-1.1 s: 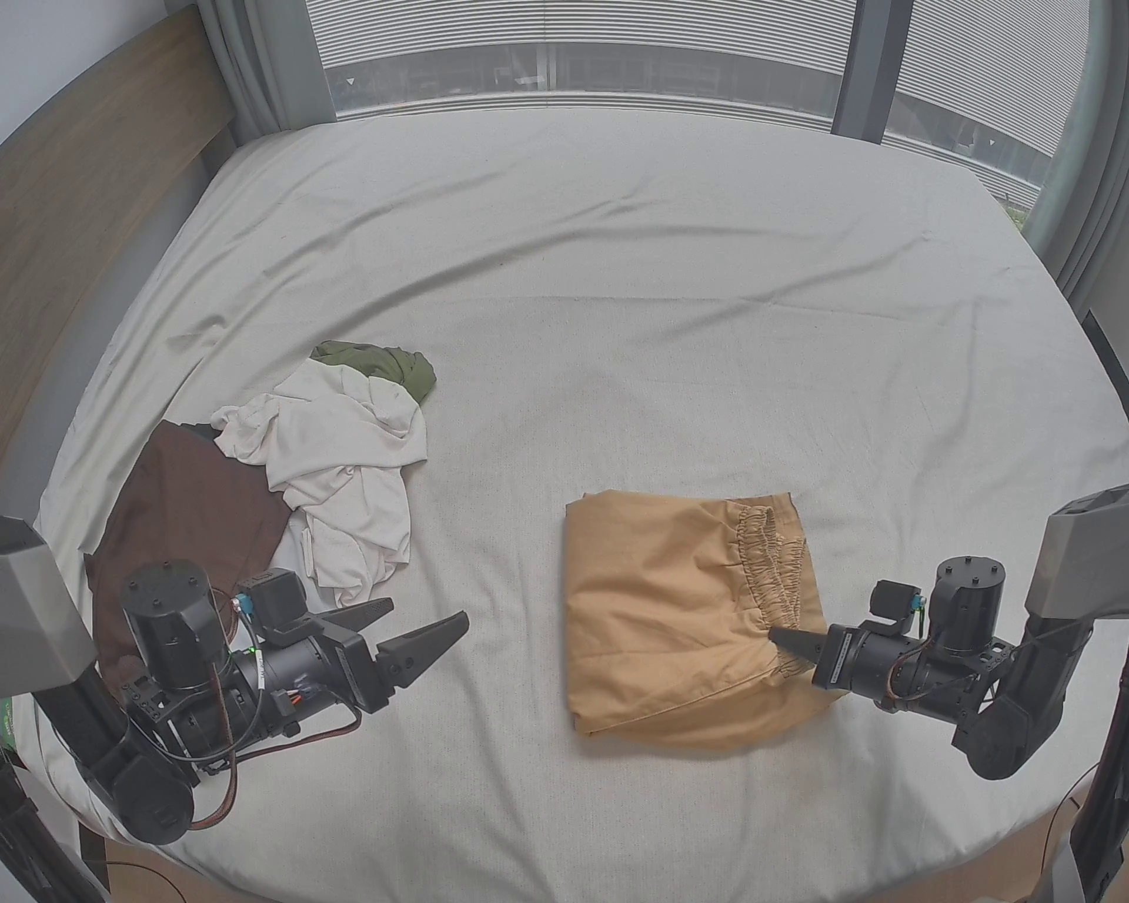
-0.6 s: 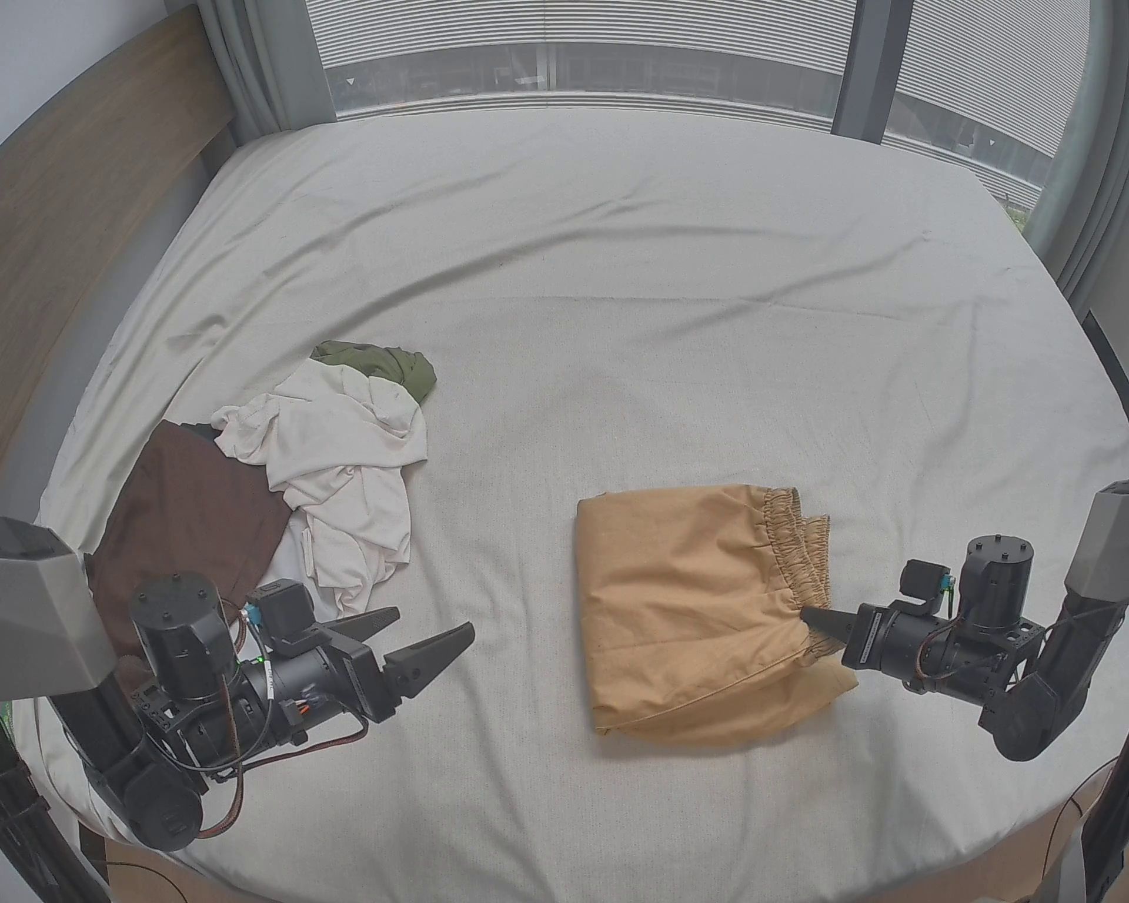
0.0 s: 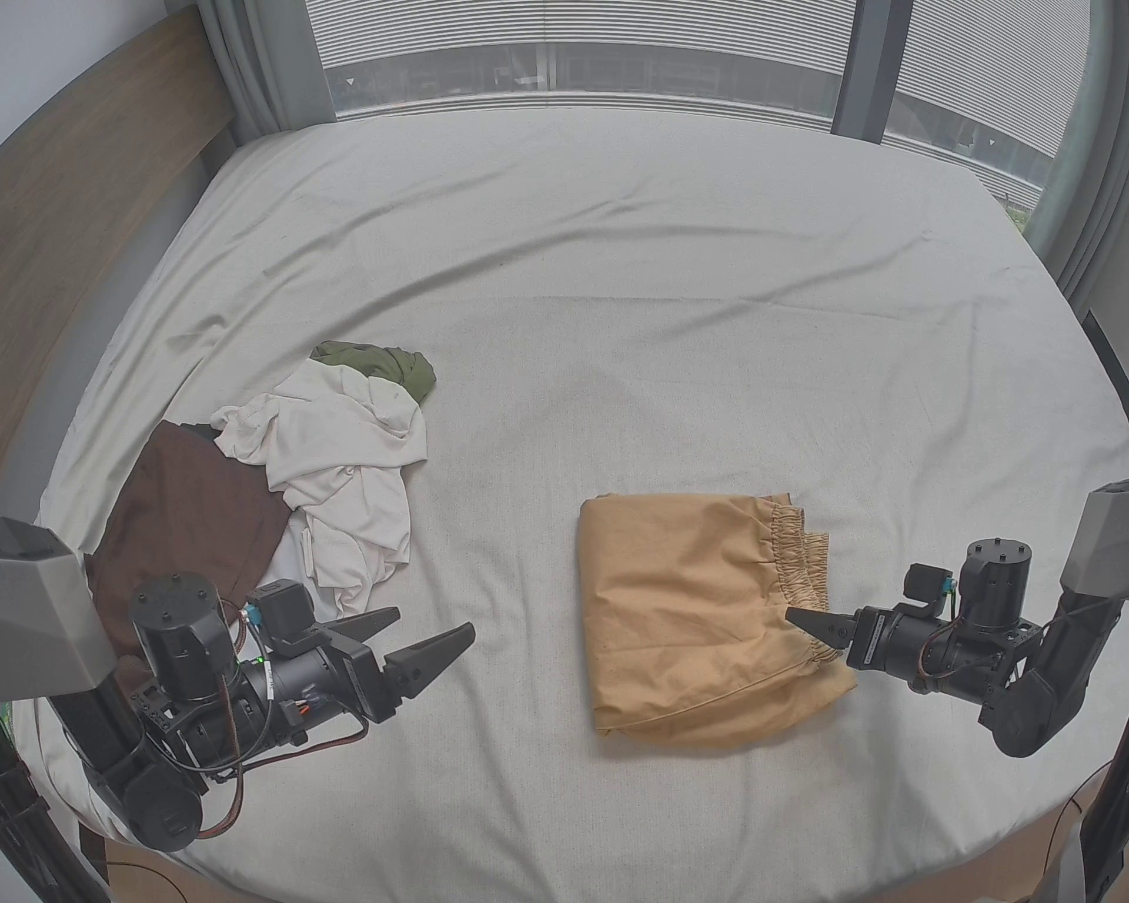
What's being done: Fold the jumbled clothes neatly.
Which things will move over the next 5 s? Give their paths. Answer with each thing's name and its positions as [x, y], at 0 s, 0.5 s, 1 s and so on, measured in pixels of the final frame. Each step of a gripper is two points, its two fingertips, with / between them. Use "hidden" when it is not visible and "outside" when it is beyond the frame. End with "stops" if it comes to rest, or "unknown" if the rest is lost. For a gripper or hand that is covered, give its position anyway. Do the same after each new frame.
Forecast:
tan folded shorts: [704, 617] [702, 617] [700, 617] [695, 619] [685, 580] [667, 533] [633, 460] [602, 378] [579, 319] [580, 353] [589, 398]
robot's left gripper: [397, 611]/[469, 631] [396, 607]/[468, 627] [396, 605]/[468, 624] [394, 603]/[466, 623] [375, 585]/[450, 616] [366, 572]/[439, 603] [363, 570]/[436, 600] [365, 572]/[437, 601] [366, 576]/[437, 602] stops
robot's right gripper: [792, 607]/[844, 613] [780, 640]/[830, 646] [748, 639]/[789, 652] [755, 654]/[760, 655] [727, 567]/[731, 567] [708, 486]/[712, 487] [677, 390]/[681, 392] [640, 310]/[646, 314] [609, 246]/[614, 251] [613, 311]/[618, 314] [627, 420]/[633, 422]

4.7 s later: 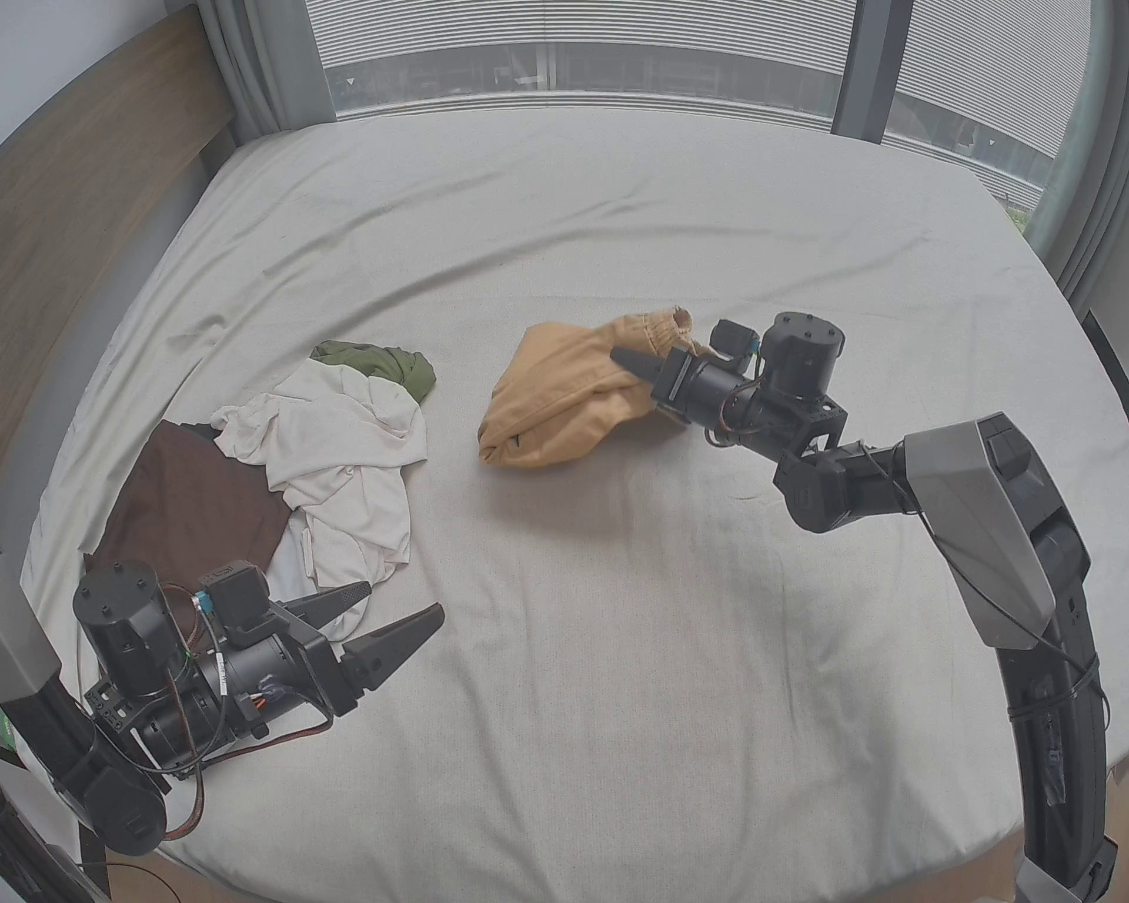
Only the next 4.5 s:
tan folded shorts: [586, 388] [591, 404] [595, 420] stops
robot's left gripper: [367, 585]/[437, 612] [366, 580]/[436, 606] [364, 576]/[432, 606] [355, 588]/[414, 649] [306, 576]/[374, 650] [253, 666]/[323, 733] [178, 761]/[242, 845] [115, 770]/[180, 856] [70, 749]/[145, 812] [51, 755]/[130, 799]
robot's right gripper: [618, 358]/[623, 361] [628, 424]/[645, 429] [635, 450]/[687, 458] [716, 500]/[766, 486] [818, 494]/[861, 470] [896, 529]/[932, 498] [977, 580]/[1003, 543] [1037, 705]/[1062, 651] [1047, 771]/[1099, 716] [1066, 751]/[1125, 711]

